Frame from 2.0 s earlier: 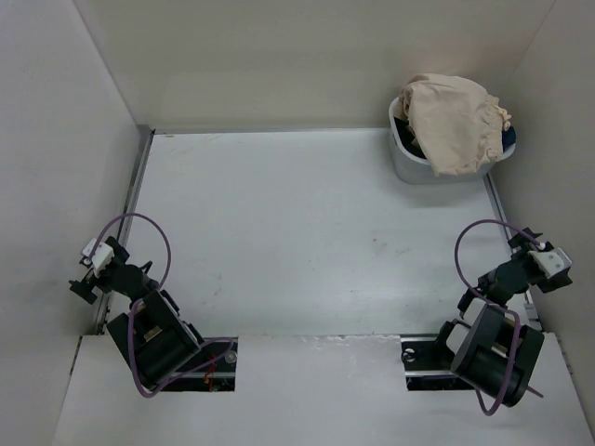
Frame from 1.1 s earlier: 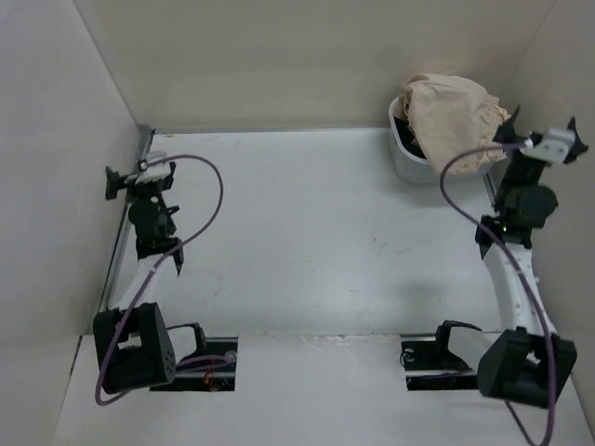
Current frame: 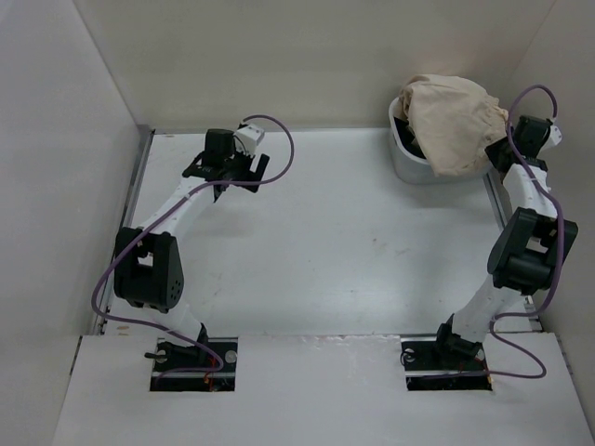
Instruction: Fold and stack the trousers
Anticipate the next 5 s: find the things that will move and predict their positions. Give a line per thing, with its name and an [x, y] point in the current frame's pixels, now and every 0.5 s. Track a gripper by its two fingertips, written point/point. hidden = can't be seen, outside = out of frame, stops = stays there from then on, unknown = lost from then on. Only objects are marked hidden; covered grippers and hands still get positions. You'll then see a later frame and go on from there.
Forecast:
beige trousers: [453, 122] [424, 115] [340, 102] [308, 182] [325, 282] [320, 276] [296, 220] [290, 206] [290, 202] [284, 143] [287, 189]
robot's left gripper: [234, 166]/[260, 180] [232, 163]/[259, 176] [162, 130]/[204, 139] [203, 146]/[238, 160] [247, 215]/[263, 243] [257, 267]/[259, 270] [218, 135]/[239, 154] [217, 240]/[228, 264] [233, 223]/[235, 225] [156, 94]/[159, 96] [217, 207]/[223, 231]
robot's right gripper: [492, 150]/[492, 151] [436, 66]/[436, 66] outside outside [434, 165]/[434, 165] [440, 191]/[440, 191] [411, 198]/[411, 198] [389, 196]/[389, 196] [401, 190]/[401, 190] [406, 131]/[406, 131] [429, 223]/[429, 223]

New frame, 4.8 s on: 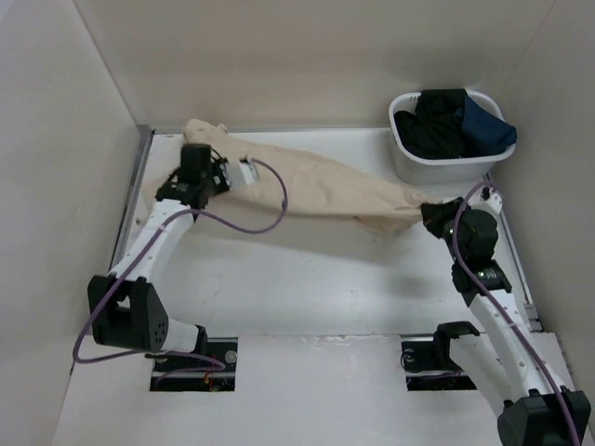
beige trousers: [284, 184] [292, 198] [297, 207] [297, 209] [300, 206] [302, 221] [301, 238] [301, 236] [309, 232] stops
robot's left gripper: [206, 173]/[210, 182] [160, 189]/[178, 209] [119, 235]/[142, 247] [126, 230]/[146, 238] [122, 240]/[125, 241] [108, 286]/[128, 298] [157, 150]/[180, 166] [219, 162]/[239, 172] [214, 173]/[216, 173] [219, 131]/[239, 139] [258, 152]/[263, 153]
robot's right gripper: [424, 203]/[424, 203] [440, 223]/[440, 223] [432, 237]/[444, 264] [426, 250]/[429, 268] [452, 198]/[452, 198] [444, 253]/[454, 283] [428, 214]/[453, 236] [418, 222]/[437, 231] [449, 198]/[449, 198] [430, 199]/[430, 199] [415, 201]/[415, 201]

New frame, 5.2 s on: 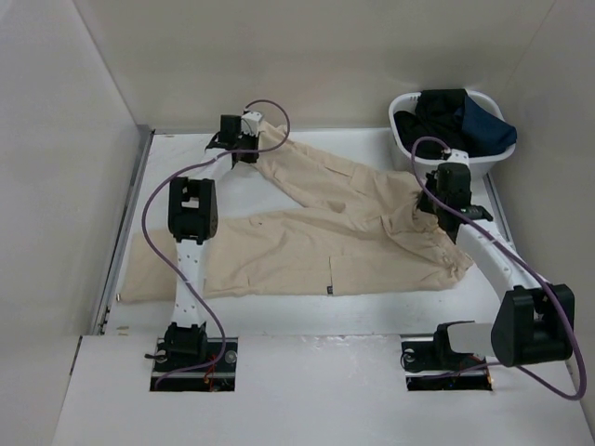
beige trousers: [307, 233] [302, 243] [300, 243] [302, 237] [306, 219] [301, 233] [298, 236] [309, 241] [302, 242] [303, 240] [285, 235]
robot's left gripper: [256, 155]/[257, 156] [196, 195]/[209, 208] [176, 179]/[193, 184] [186, 216]/[191, 218] [149, 142]/[151, 144] [154, 213]/[156, 215] [139, 180]/[141, 182] [162, 248]/[164, 250] [163, 253]/[165, 254] [146, 235]/[148, 236] [112, 193]/[114, 195]
robot's right gripper: [423, 197]/[423, 197] [439, 191]/[439, 191] [437, 197]/[437, 197] [435, 196]/[435, 196] [453, 170]/[453, 170] [448, 191]/[448, 191] [446, 192]/[450, 196] [484, 220]/[491, 251] [452, 214]/[464, 242] [452, 216]/[452, 216] [448, 179]/[448, 179]

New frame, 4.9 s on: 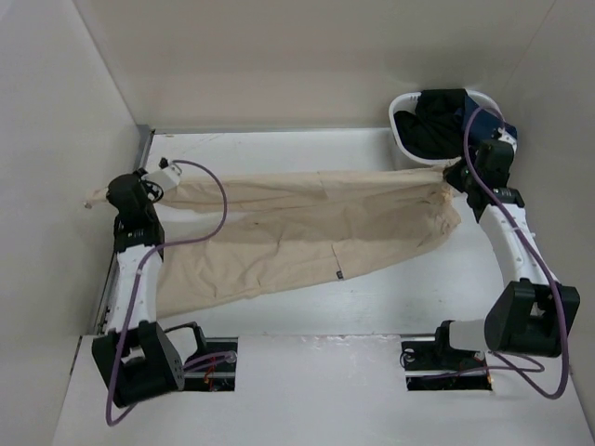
beige trousers: [284, 232] [293, 250] [297, 257] [297, 257] [297, 257] [297, 256] [297, 256] [297, 255] [297, 255] [297, 255] [294, 248]
robot's left gripper: [112, 183]/[114, 184] [140, 288]/[146, 300] [128, 269]/[142, 292] [129, 250]/[146, 271] [156, 293]/[168, 308] [141, 280]/[155, 294] [159, 292]/[161, 294] [149, 280]/[162, 291] [155, 283]/[162, 292] [153, 274]/[154, 275] [148, 248]/[149, 250]
robot's right gripper: [448, 171]/[448, 171] [453, 216]/[468, 239] [442, 226]/[456, 252] [442, 218]/[456, 244] [441, 214]/[455, 240] [439, 212]/[454, 237] [439, 211]/[453, 235] [439, 213]/[451, 233] stops

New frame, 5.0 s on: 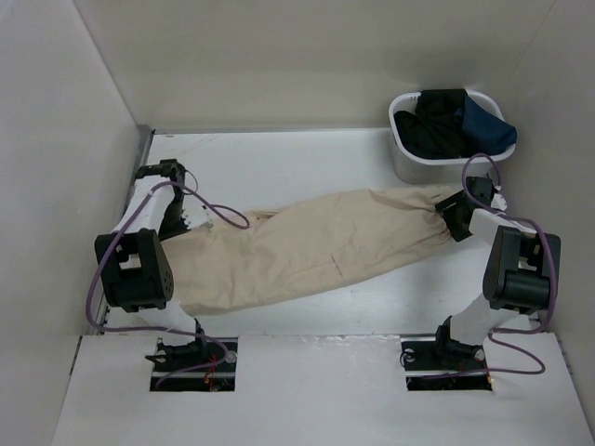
beige trousers: [294, 248] [292, 247] [292, 247] [292, 247] [292, 247] [290, 241] [290, 240] [302, 239] [313, 237] [307, 236] [298, 238]
robot's left gripper: [149, 245]/[150, 247] [132, 248]/[132, 250] [135, 223]/[140, 232] [131, 240]/[142, 253] [139, 260]/[145, 267] [132, 243]/[133, 244] [131, 233]/[132, 236] [135, 219]/[140, 230] [166, 182]/[174, 204] [166, 209]/[177, 225] [171, 222]/[182, 236]
robot's right gripper: [440, 211]/[451, 231] [440, 211]/[451, 231] [440, 213]/[449, 228] [439, 212]/[449, 227] [439, 212]/[449, 228] [443, 221]/[445, 224] [444, 222]/[445, 224] [458, 226]/[460, 229] [489, 190]/[493, 192] [335, 197]/[338, 196] [284, 235]/[307, 223]

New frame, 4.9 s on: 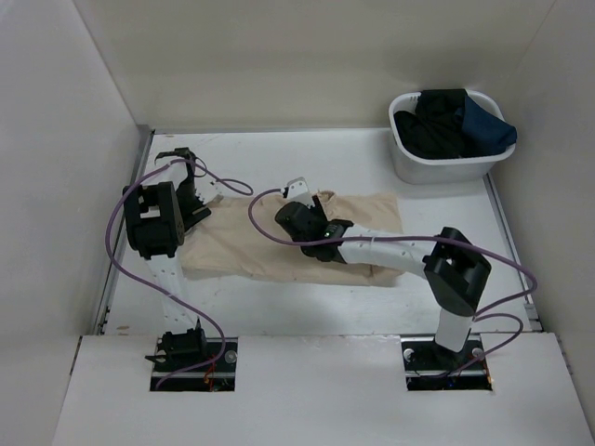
beige trousers: [298, 238] [298, 238] [298, 238] [298, 238] [298, 237] [297, 238] [297, 238] [301, 237] [330, 231] [326, 231] [308, 238]
robot's left gripper: [171, 222]/[182, 236] [167, 203]/[181, 219] [268, 158]/[281, 180] [302, 216]/[315, 230] [302, 219]/[304, 221] [283, 252]/[287, 254] [270, 233]/[279, 239] [245, 217]/[260, 225] [213, 214]/[231, 221] [228, 223]/[244, 229] [225, 211]/[241, 215]
robot's right gripper: [299, 225]/[316, 218] [310, 201]/[315, 199] [359, 238]/[369, 240] [383, 242]/[402, 253] [399, 258]/[404, 263] [399, 258]/[400, 260] [389, 231]/[403, 242] [382, 232]/[382, 232] [432, 193]/[432, 193] [311, 196]/[311, 196] [259, 216]/[267, 214]

